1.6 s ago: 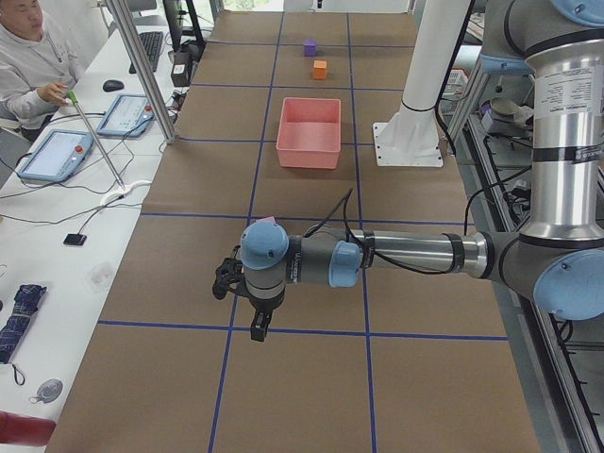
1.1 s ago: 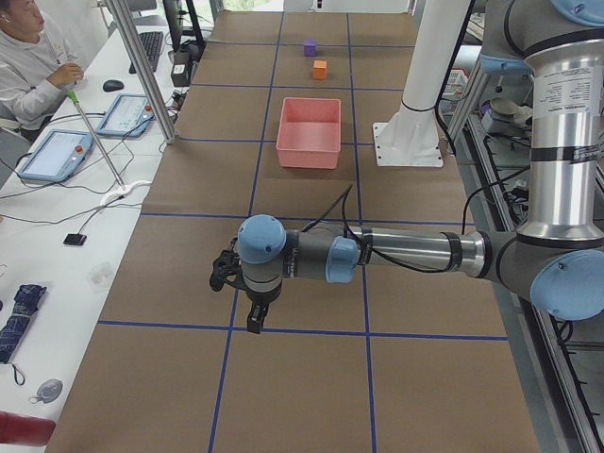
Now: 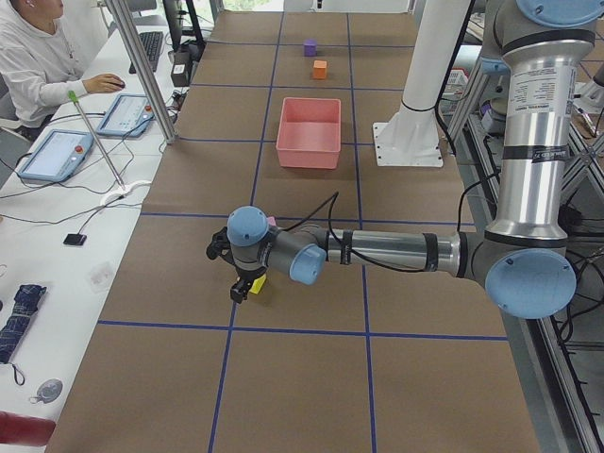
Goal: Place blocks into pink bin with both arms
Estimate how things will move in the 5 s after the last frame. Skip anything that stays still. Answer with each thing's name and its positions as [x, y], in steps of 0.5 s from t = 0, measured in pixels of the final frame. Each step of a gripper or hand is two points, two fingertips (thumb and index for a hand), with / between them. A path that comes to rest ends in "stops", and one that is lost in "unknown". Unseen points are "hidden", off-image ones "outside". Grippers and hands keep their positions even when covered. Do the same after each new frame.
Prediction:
yellow block: [255, 280] [255, 280] [255, 280] [255, 280] [254, 271] [253, 250] [252, 229] [263, 191] [288, 147] [307, 133] [318, 126]
human hand on the left: [115, 79]/[125, 85] [115, 79]/[125, 85] [115, 79]/[126, 85] [115, 79]/[126, 85] [115, 79]/[126, 85] [115, 79]/[126, 85] [115, 79]/[126, 85] [115, 79]/[126, 85] [115, 79]/[126, 85] [115, 79]/[126, 85] [123, 70]/[133, 75]
robot's left gripper: [244, 296]/[262, 271] [249, 292]/[266, 269] [250, 285]/[266, 262] [244, 287]/[260, 265] [249, 290]/[263, 268] [247, 283]/[260, 266] [245, 255]/[255, 241] [263, 197]/[268, 182] [293, 144]/[295, 129] [318, 122]/[319, 105] [324, 124]/[326, 105]
robot's right gripper: [321, 7]/[320, 0] [321, 8]/[320, 0] [321, 8]/[320, 0] [321, 8]/[320, 0] [321, 8]/[320, 0] [321, 8]/[320, 0] [319, 7]/outside [318, 7]/[317, 2] [312, 11]/[312, 6] [309, 21]/[311, 16] [308, 32]/[311, 27]

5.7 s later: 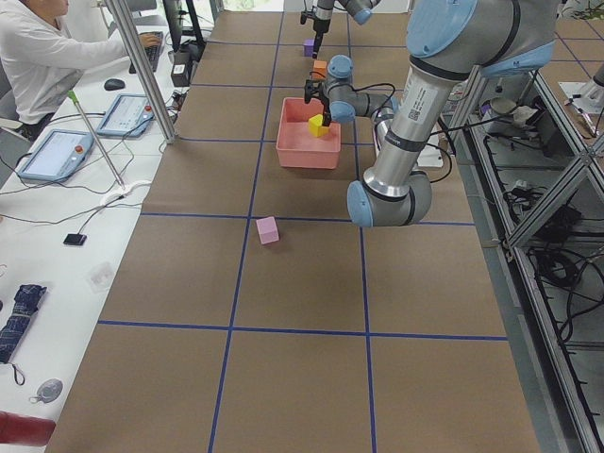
orange block: [320, 70] [320, 70] [320, 70] [320, 70] [320, 70] [312, 63] [306, 64] [309, 93] [312, 122] [315, 136] [320, 136]
human hand on the left: [151, 36]/[160, 39] [123, 44]/[132, 48] [96, 53]/[103, 58] [68, 61]/[75, 68] [62, 60]/[68, 66] [91, 71]/[99, 76] [115, 79]/[125, 85] [114, 78]/[124, 83] [113, 77]/[122, 82] [105, 75]/[114, 80] [92, 72]/[100, 77]
robot's left gripper: [324, 125]/[326, 106] [324, 125]/[325, 106] [324, 126]/[325, 106] [324, 127]/[325, 107] [323, 128]/[325, 109] [313, 134]/[319, 115] [298, 165]/[309, 147] [279, 196]/[295, 179] [258, 228]/[278, 211] [254, 237]/[273, 219] [251, 243]/[263, 220]
robot's right gripper: [316, 58]/[318, 50] [319, 66]/[321, 57] [320, 68]/[322, 59] [321, 72]/[323, 62] [321, 75]/[322, 68] [313, 64]/[315, 60] [304, 60]/[308, 55] [307, 81]/[313, 74] [310, 108]/[317, 101] [308, 120]/[320, 110] [301, 102]/[311, 92]

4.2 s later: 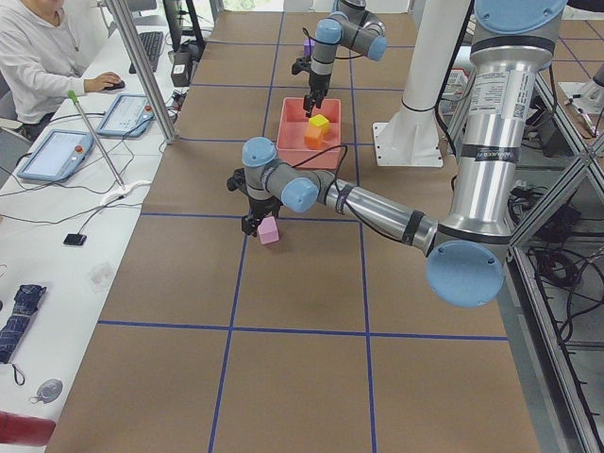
pink block: [267, 230] [267, 230] [267, 230] [267, 230] [267, 230] [267, 230] [267, 230] [267, 229] [266, 227] [270, 215] [286, 173]
human hand on the left: [112, 76]/[122, 81] [99, 74]/[107, 78] [85, 71]/[93, 76] [75, 69]/[82, 74] outside outside outside outside outside outside outside
human hand on the right: outside outside outside outside outside [57, 91]/[61, 98] [37, 102]/[44, 113] [41, 104]/[45, 114] [45, 106]/[48, 115] [45, 103]/[45, 111] [33, 85]/[29, 92]
robot's left gripper: [255, 235]/[275, 217] [253, 238]/[269, 218] [254, 245]/[260, 221] [272, 243]/[268, 220] [275, 238]/[271, 216] [274, 234]/[269, 212] [277, 237]/[273, 215] [274, 239]/[272, 222] [270, 242]/[269, 225] [270, 225]/[269, 212] [277, 166]/[276, 154]
robot's right gripper: [310, 117]/[319, 108] [305, 116]/[317, 105] [294, 88]/[304, 78] [280, 58]/[287, 49] [276, 41]/[281, 32] [277, 40]/[281, 31] [278, 41]/[282, 32] [280, 41]/[283, 32] [280, 41]/[283, 32] [282, 40]/[284, 30] [290, 31]/[290, 21]

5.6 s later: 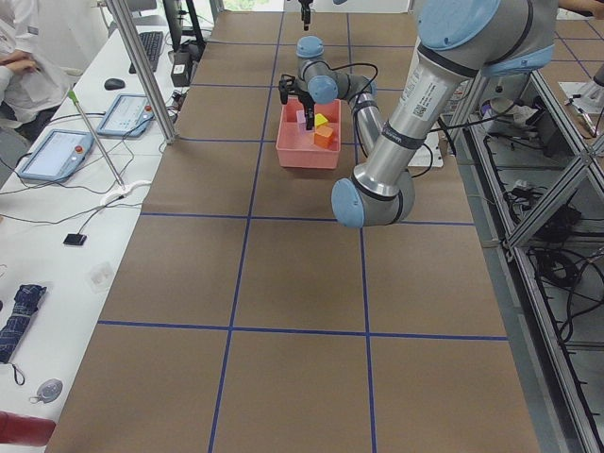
pink block: [305, 121] [308, 132] [311, 143] stops
purple block: hidden hidden hidden hidden hidden hidden [306, 48] [302, 55] [296, 64] [295, 81] [296, 101]
robot's left gripper: [309, 130]/[307, 118] [312, 128]/[310, 110] [312, 127]/[310, 109] [312, 127]/[310, 110] [312, 128]/[310, 110] [311, 128]/[309, 111] [293, 140]/[298, 123] [258, 187]/[274, 169] [231, 244]/[254, 223] [234, 260]/[257, 237] [242, 265]/[263, 241]
robot's right gripper: [307, 30]/[305, 20] [313, 27]/[312, 18] [308, 35]/[310, 27] [310, 45]/[311, 37] [313, 49]/[314, 40] [311, 54]/[312, 45] [308, 53]/[309, 48] [296, 43]/[299, 38] [292, 63]/[297, 58] [298, 93]/[305, 88] [291, 92]/[301, 83]

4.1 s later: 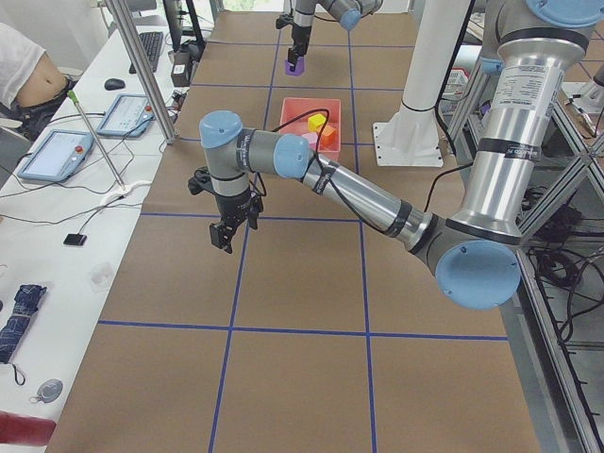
purple block: [294, 66] [295, 85] [296, 105] [296, 119] stops
human hand on the left: outside outside outside outside [37, 51]/[44, 56] [51, 96]/[57, 100] outside outside outside outside outside
human hand on the right: outside outside outside outside [44, 26]/[52, 29] [66, 71]/[68, 78] outside outside outside outside outside
robot's left gripper: [230, 250]/[253, 229] [236, 261]/[258, 238] [242, 266]/[264, 242] [239, 279]/[258, 251] [256, 305]/[270, 274] [265, 315]/[278, 283] [267, 318]/[280, 286] stops
robot's right gripper: [293, 70]/[299, 66] [298, 96]/[306, 89] [287, 88]/[298, 79] [275, 57]/[281, 47] [278, 24]/[280, 14] [290, 6]/outside [304, 1]/outside [313, 4]/outside stops

